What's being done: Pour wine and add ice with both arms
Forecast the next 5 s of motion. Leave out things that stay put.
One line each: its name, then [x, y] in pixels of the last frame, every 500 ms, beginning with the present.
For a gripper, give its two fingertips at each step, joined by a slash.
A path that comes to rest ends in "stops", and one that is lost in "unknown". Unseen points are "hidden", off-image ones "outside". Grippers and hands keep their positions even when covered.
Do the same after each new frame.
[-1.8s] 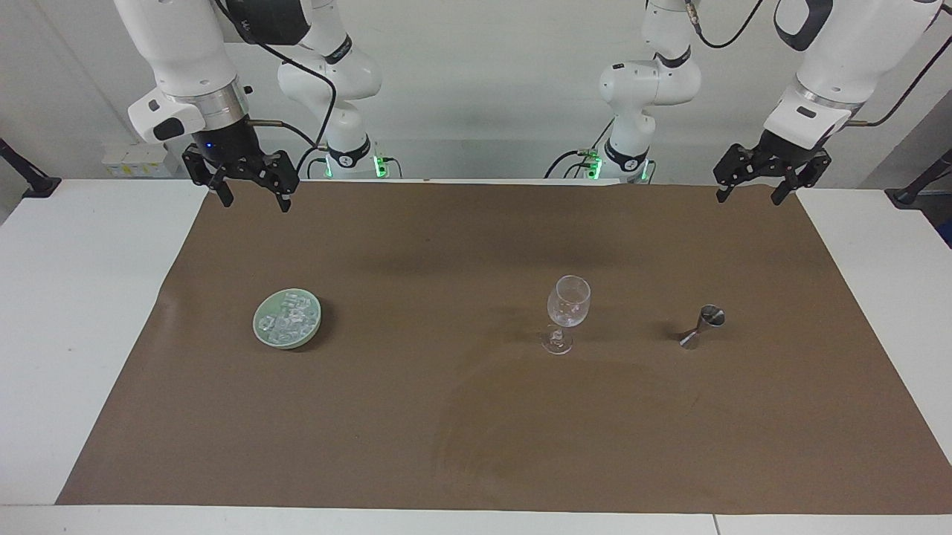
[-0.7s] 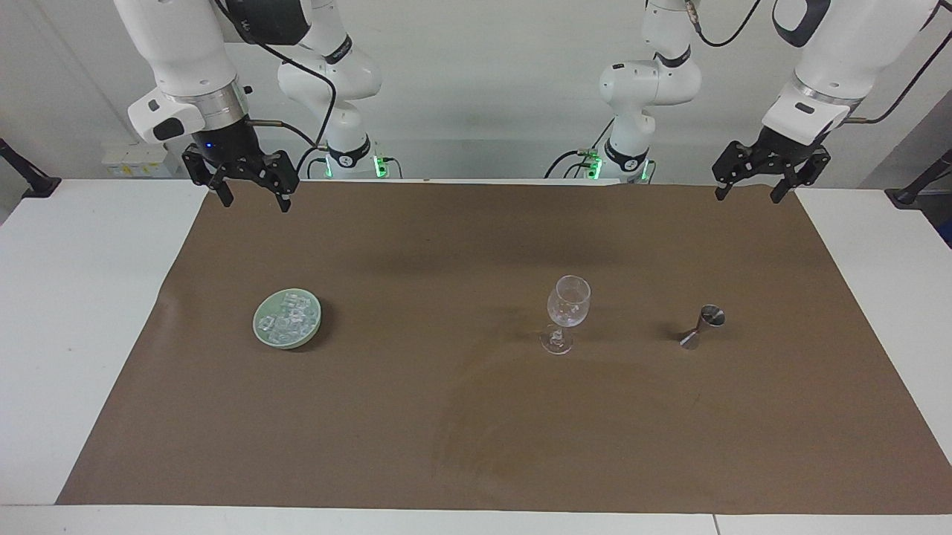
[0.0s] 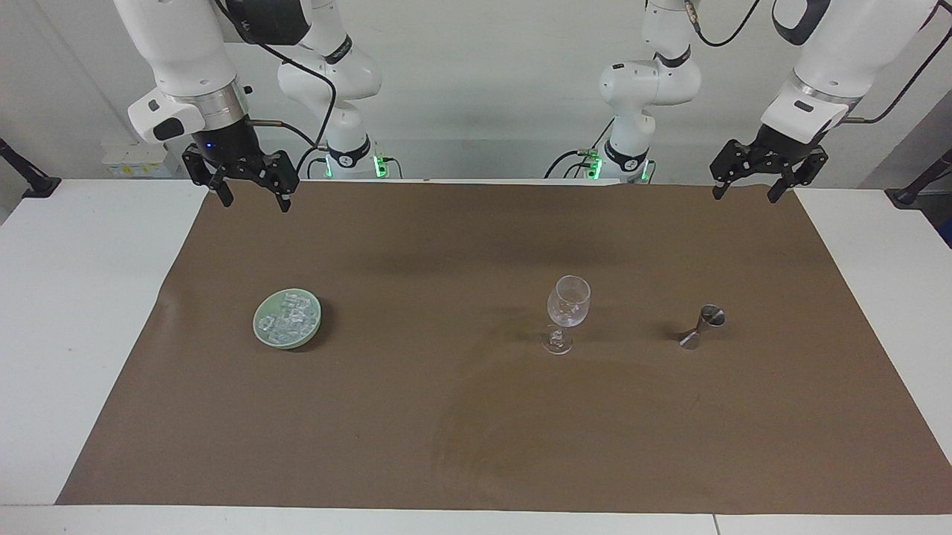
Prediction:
right gripper: [717, 198]/[772, 202] [736, 196]/[759, 202] [761, 197]/[762, 212] [768, 213]/[773, 241] [752, 229]/[768, 261] [741, 231]/[761, 265] [736, 234]/[755, 271] [735, 240]/[754, 278] [733, 256]/[753, 296] [729, 276]/[750, 316] [718, 290]/[739, 332]

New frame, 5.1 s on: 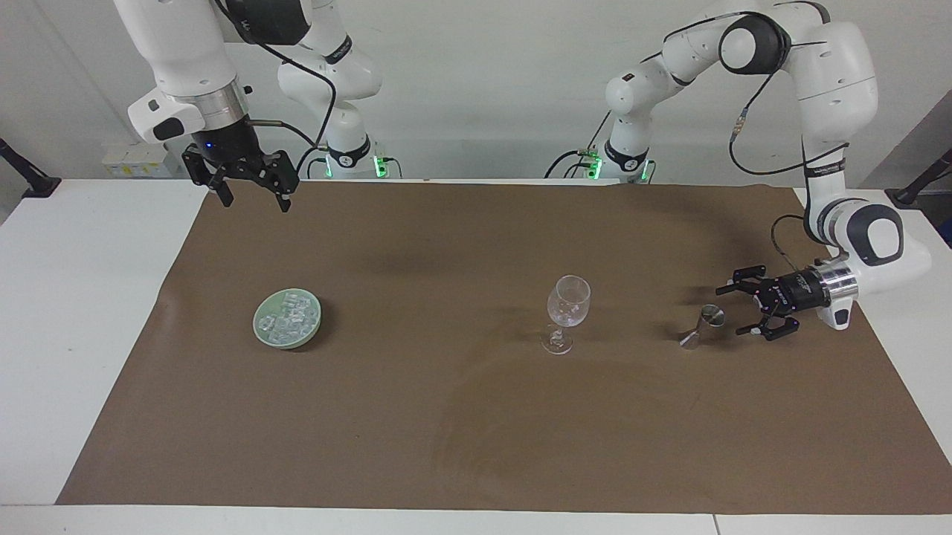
right gripper: [716, 291]/[736, 333] [706, 297]/[726, 339] [698, 303]/[716, 344] [693, 307]/[711, 349] [692, 310]/[710, 353] [692, 312]/[711, 354] [689, 313]/[709, 355] [687, 312]/[705, 353] [687, 311]/[704, 350] stops

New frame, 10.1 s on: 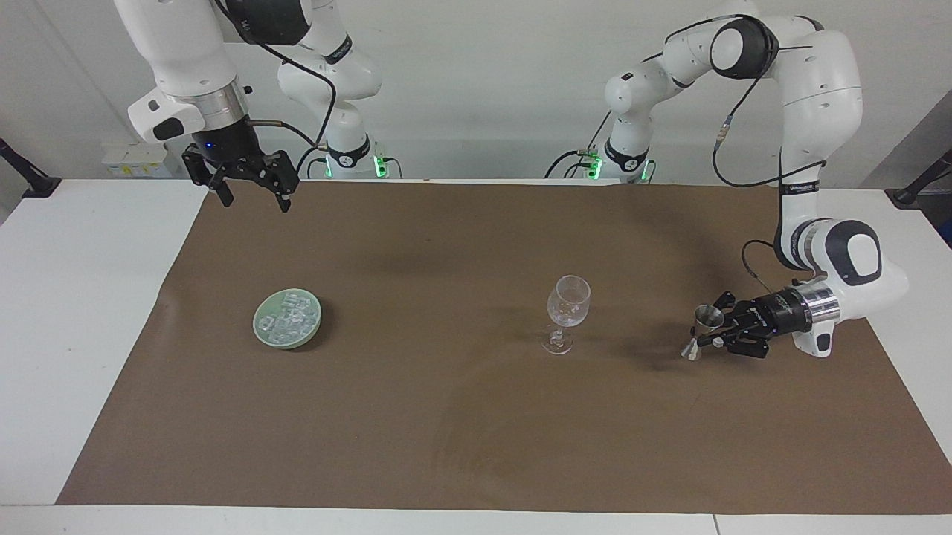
steel jigger: [699, 331] [696, 328] [695, 321] [689, 312] [667, 306] [647, 308] [635, 310] [633, 305] [622, 300] [619, 296] [616, 294]
right gripper: [692, 328]/[698, 340] [689, 326]/[696, 338] [688, 318]/[695, 330] [683, 310]/[689, 322] [662, 306]/[669, 316] [642, 307]/[651, 317] [631, 310]/[640, 319] [629, 305]/[638, 315] [620, 301]/[629, 309] stops

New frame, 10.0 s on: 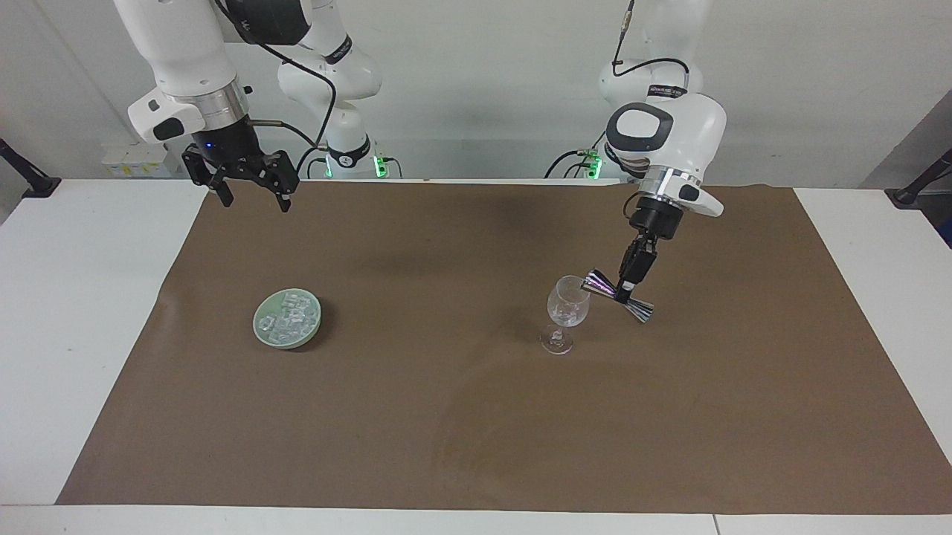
steel jigger: [617, 296] [616, 297] [610, 294] [608, 294] [609, 296] [620, 294] [695, 277] [727, 266] [735, 279] [727, 288] [720, 298]
left gripper: [228, 205]/[286, 211] [228, 205]/[286, 211] [228, 205]/[286, 211] [228, 205]/[286, 211] [227, 205]/[285, 211] [225, 209]/[283, 214] [225, 215]/[282, 221] [230, 225]/[285, 229] [230, 249]/[285, 253] [244, 285]/[293, 289] [264, 305]/[302, 308]
right gripper: [619, 297]/[622, 303] [616, 299]/[619, 305] [610, 296]/[614, 302] [608, 296]/[613, 302] [609, 296]/[612, 302] [620, 296]/[625, 302] [692, 277]/[701, 286] [723, 266]/[730, 276] [729, 277]/[735, 288] [720, 286]/[724, 297] [713, 295]/[717, 305]

